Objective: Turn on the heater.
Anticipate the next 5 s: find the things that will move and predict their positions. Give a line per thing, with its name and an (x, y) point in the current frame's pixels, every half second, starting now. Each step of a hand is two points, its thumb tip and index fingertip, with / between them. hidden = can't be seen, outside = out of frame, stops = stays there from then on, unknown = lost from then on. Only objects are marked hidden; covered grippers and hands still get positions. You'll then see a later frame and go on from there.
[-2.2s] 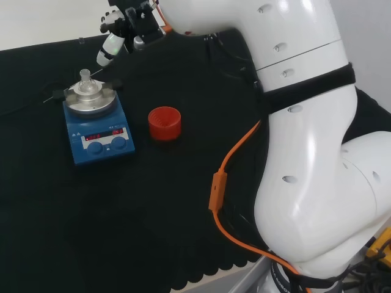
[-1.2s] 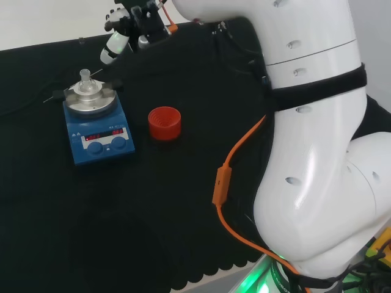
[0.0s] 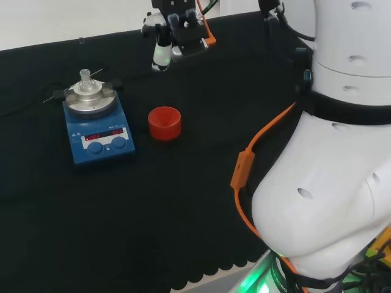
white and black robot hand: (144, 34)/(158, 70) (148, 38)/(162, 74) (148, 40)/(170, 76) (148, 44)/(173, 79) (149, 48)/(176, 84) (149, 52)/(175, 85) (142, 59)/(169, 90) (134, 68)/(164, 97) (129, 75)/(159, 102) (129, 72)/(158, 101) (130, 70)/(158, 104)

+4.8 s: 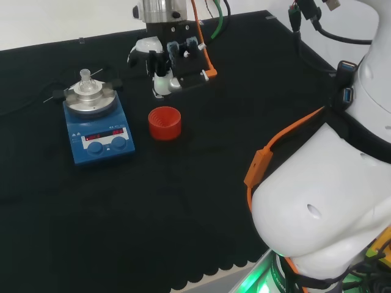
white and black robot hand: (131, 65)/(159, 97) (129, 78)/(156, 115) (129, 84)/(155, 122) (129, 86)/(151, 123) (119, 87)/(137, 121) (108, 87)/(126, 121) (98, 90)/(118, 125) (89, 99)/(114, 133) (85, 106)/(112, 138) (82, 113)/(113, 143) (85, 115)/(114, 143)

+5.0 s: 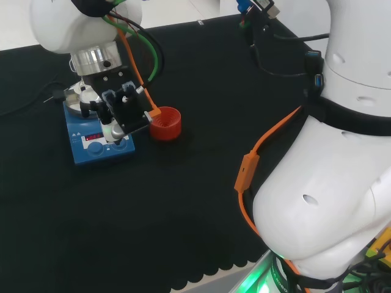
white and black robot hand: (85, 115)/(114, 143) (86, 114)/(115, 140) (86, 113)/(114, 138) (86, 119)/(114, 144) (85, 127)/(112, 152) (82, 131)/(109, 156) (84, 135)/(110, 160) (89, 137)/(114, 161) (91, 137)/(115, 161) (91, 137)/(114, 161) (95, 142)/(117, 163)

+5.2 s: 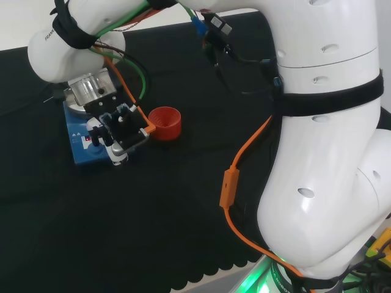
white and black robot hand: (96, 144)/(118, 164) (93, 142)/(116, 162) (90, 143)/(114, 163) (88, 145)/(112, 165) (87, 147)/(111, 167) (87, 147)/(111, 167) (88, 148)/(111, 168) (89, 149)/(112, 168) (90, 149)/(112, 169) (91, 151)/(113, 170) (92, 152)/(114, 171)

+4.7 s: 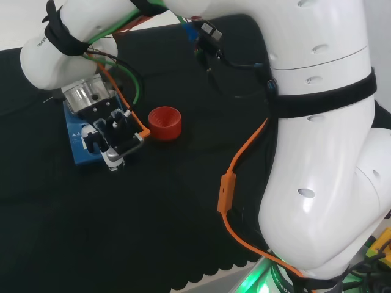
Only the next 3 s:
white and black robot hand: (91, 151)/(114, 170) (92, 152)/(114, 171) (93, 150)/(115, 169) (93, 143)/(116, 162) (90, 144)/(113, 164) (95, 142)/(118, 163) (102, 131)/(124, 152)

